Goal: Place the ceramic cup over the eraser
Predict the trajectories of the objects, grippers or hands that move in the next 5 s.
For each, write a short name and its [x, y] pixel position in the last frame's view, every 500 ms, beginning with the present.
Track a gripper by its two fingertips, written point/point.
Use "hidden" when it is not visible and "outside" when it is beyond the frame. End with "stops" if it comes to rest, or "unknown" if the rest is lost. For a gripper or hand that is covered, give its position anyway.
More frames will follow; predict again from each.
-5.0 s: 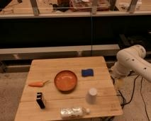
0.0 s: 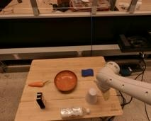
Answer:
robot's right gripper: [105, 97]/[95, 82] [104, 96]/[93, 82] [103, 95]/[91, 81] [102, 94]/[90, 81] [102, 94]/[89, 81] [101, 94]/[88, 82] [101, 94]/[87, 83] [100, 95]/[86, 84] [100, 96]/[86, 85] [100, 97]/[85, 86] [100, 98]/[85, 87]

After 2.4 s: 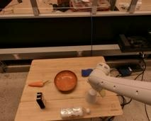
robot's right gripper: [102, 94]/[88, 82] [101, 94]/[87, 82] [100, 95]/[86, 84] [100, 96]/[86, 85] [100, 96]/[85, 86] [100, 97]/[85, 87] stops

